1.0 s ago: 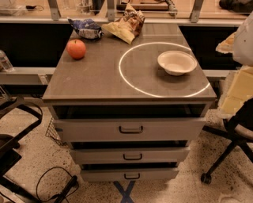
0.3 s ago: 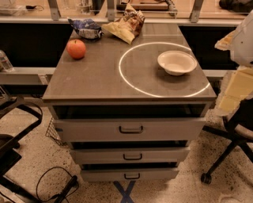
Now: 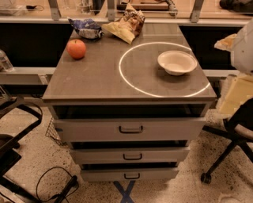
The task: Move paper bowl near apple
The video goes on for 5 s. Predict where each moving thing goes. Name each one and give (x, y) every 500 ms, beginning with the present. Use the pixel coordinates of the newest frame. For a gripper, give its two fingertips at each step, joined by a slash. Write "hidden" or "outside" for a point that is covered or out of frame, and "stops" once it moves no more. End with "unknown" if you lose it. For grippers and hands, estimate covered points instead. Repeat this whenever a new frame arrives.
white paper bowl: (177, 63) (177, 63) (177, 63) (177, 63) (177, 63) (177, 63) (177, 63) (177, 63) (177, 63) (175, 59) (173, 55)
robot gripper: (215, 46)/(217, 116) (212, 40)/(217, 114) (206, 23)/(210, 97) (203, 22)/(205, 95) (194, 25)/(194, 93) (192, 23)/(191, 87) (190, 21)/(188, 81) (187, 22)/(185, 77) (184, 30)/(181, 79) (178, 46)/(178, 70) (177, 56)/(177, 63)

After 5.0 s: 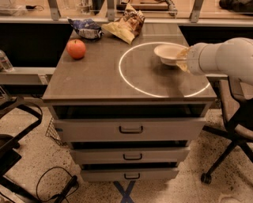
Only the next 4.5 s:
white paper bowl: (173, 55) (171, 54) (154, 49) (131, 43) (108, 47) (93, 56) (90, 64) (88, 66) (88, 69) (88, 69)
robot gripper: (177, 56)/(177, 63) (175, 55)/(175, 62) (160, 51)/(160, 58) (140, 44)/(140, 53) (118, 49)/(119, 56) (102, 57)/(105, 65) (99, 65)/(102, 73) (97, 65)/(101, 75) (94, 61)/(102, 82) (89, 48)/(105, 87)

